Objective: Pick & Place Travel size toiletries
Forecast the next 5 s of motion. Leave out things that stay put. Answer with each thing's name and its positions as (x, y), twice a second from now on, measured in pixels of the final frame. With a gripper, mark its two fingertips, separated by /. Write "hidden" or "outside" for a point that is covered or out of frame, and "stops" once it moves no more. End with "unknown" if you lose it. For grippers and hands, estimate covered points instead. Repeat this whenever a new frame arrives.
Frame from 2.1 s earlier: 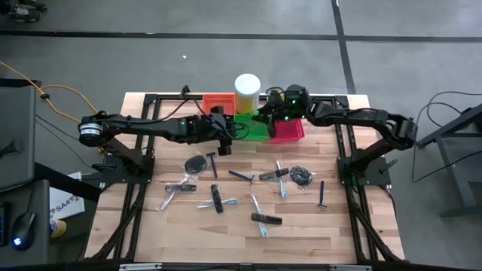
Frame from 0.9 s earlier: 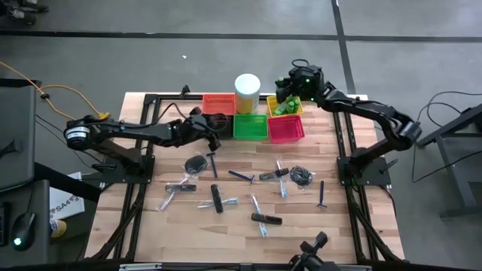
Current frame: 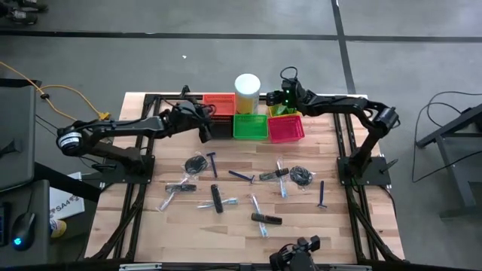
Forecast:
blue razor: (322, 195) (322, 195) (322, 195) (322, 195) (322, 195) (322, 195) (322, 195) (322, 195) (314, 175) (304, 149) (294, 124)
robot's left gripper: (213, 110)/(217, 120) (209, 100)/(213, 110) (205, 95)/(209, 106) (206, 97)/(210, 108) (207, 97)/(210, 108) (207, 97)/(210, 108) (207, 97)/(210, 109) (207, 97)/(210, 109) (206, 96)/(210, 107) (207, 94)/(210, 105) (206, 91)/(211, 102)
robot's right gripper: (272, 93)/(278, 93) (274, 89)/(281, 89) (295, 129)/(301, 130) (317, 171)/(326, 173) (316, 193)/(324, 195) (318, 200)/(327, 203) (318, 198)/(325, 200) (320, 199)/(322, 200) (317, 197)/(318, 198) (303, 167)/(304, 167) (293, 131)/(294, 131)

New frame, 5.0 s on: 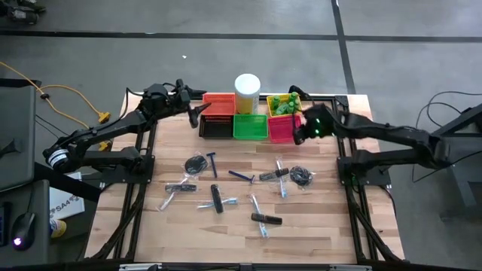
blue razor: (294, 124) (286, 124) (284, 127) (283, 129) stops
robot's left gripper: (206, 91)/(211, 102) (205, 89)/(210, 98) (205, 89)/(210, 97) (205, 96)/(209, 100) (197, 103)/(204, 104) (197, 116)/(205, 116) (205, 137)/(214, 136) (206, 148)/(215, 147) (206, 149)/(215, 148) (206, 149)/(216, 151) (210, 163)/(221, 163)
robot's right gripper: (293, 131)/(294, 131) (289, 126)/(289, 125) (291, 129)/(292, 127) (288, 129)/(290, 125) (284, 108)/(286, 104) (283, 96)/(284, 93) (282, 96)/(284, 92) (282, 96)/(284, 93) (283, 96)/(285, 93) (281, 103)/(282, 100) (277, 108)/(279, 105)

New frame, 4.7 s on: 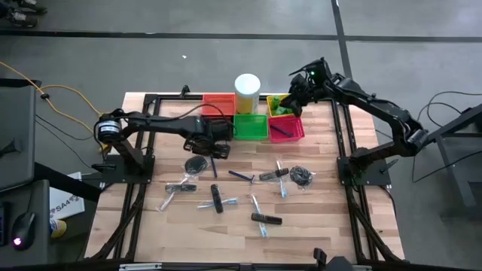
blue razor: (213, 164) (213, 164) (213, 164) (213, 164) (214, 164) (215, 164) (217, 162) (230, 138) (246, 119) (254, 117) (255, 117)
robot's left gripper: (207, 154)/(217, 157) (211, 164)/(222, 163) (211, 163)/(221, 160) (209, 160)/(219, 158) (211, 158)/(217, 157) (212, 161)/(217, 160) (214, 161)/(215, 161) (233, 129)/(234, 130) (250, 111)/(251, 112) (256, 114)/(256, 116) (257, 116)/(258, 118)
robot's right gripper: (279, 105)/(281, 102) (277, 108)/(278, 105) (277, 108)/(278, 105) (276, 107)/(278, 105) (276, 108)/(277, 105) (276, 108)/(277, 105) (276, 108)/(277, 105) (275, 121)/(275, 118) (261, 125)/(260, 115) (252, 126)/(251, 116) (251, 128)/(250, 126)

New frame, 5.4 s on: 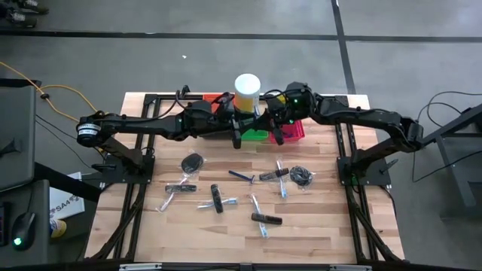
blue razor: (255, 117) (273, 110) (284, 123) (284, 126) stops
blue razor: (242, 176) (242, 176) (242, 176) (242, 176) (242, 176) (242, 176) (242, 176) (242, 176) (241, 177) (250, 159) (261, 136)
robot's left gripper: (256, 114)/(258, 121) (246, 116)/(250, 125) (241, 120)/(246, 128) (238, 123)/(243, 130) (242, 145)/(244, 154) (238, 161)/(235, 170) (236, 168)/(232, 176) (234, 171)/(232, 176) (232, 176)/(232, 177) (242, 161)/(242, 162) (257, 135)/(257, 136)
robot's right gripper: (251, 126)/(251, 125) (271, 113)/(271, 112) (288, 123)/(289, 122) (289, 128)/(291, 126) (288, 128)/(291, 124) (291, 124)/(294, 117) (292, 125)/(295, 118) (292, 125)/(295, 119) (292, 125)/(295, 119) (288, 135)/(289, 129) (275, 134)/(275, 127)

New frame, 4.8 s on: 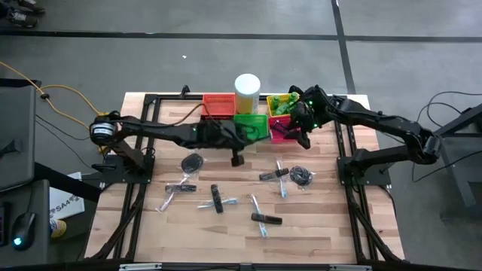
blue razor: (259, 139) (264, 130) (264, 130) (266, 129) (277, 122) (283, 123) stops
robot's left gripper: (252, 141)/(252, 142) (259, 132)/(259, 134) (259, 132)/(260, 133) (259, 131)/(259, 134) (250, 127)/(254, 135) (247, 129)/(251, 137) (246, 130)/(250, 138) (245, 134)/(249, 141) (243, 136)/(246, 144) stops
robot's right gripper: (283, 137)/(283, 131) (269, 134)/(268, 126) (264, 130)/(263, 124) (264, 128)/(264, 127) (276, 117)/(277, 116) (287, 122)/(288, 121) (286, 125)/(290, 120) (294, 149)/(299, 146) (288, 162)/(293, 160) (286, 166)/(292, 165) (285, 168)/(290, 167)

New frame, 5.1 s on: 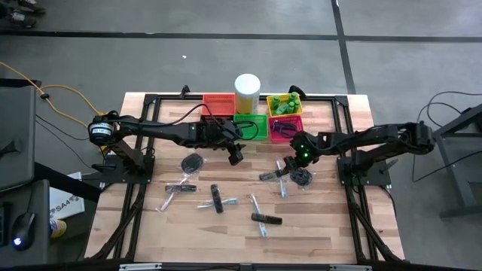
black wrapped comb: (274, 175) (274, 175) (274, 175) (271, 175) (269, 175) (264, 156) (259, 137) (254, 129) (251, 131) stops
robot's left gripper: (242, 138)/(246, 145) (242, 138)/(245, 145) (242, 138)/(245, 145) (242, 138)/(245, 145) (242, 138)/(245, 145) (242, 137)/(245, 145) (239, 128)/(243, 136) (239, 128)/(242, 135) (238, 128)/(242, 135) (233, 137)/(237, 144) (236, 158)/(241, 163)
robot's right gripper: (284, 169)/(289, 168) (282, 172)/(286, 170) (282, 172)/(286, 170) (283, 172)/(284, 171) (282, 174)/(282, 174) (276, 167)/(276, 167) (271, 138)/(271, 138) (263, 125)/(263, 125) (262, 129)/(264, 124) (276, 153)/(278, 148) (284, 177)/(285, 171)

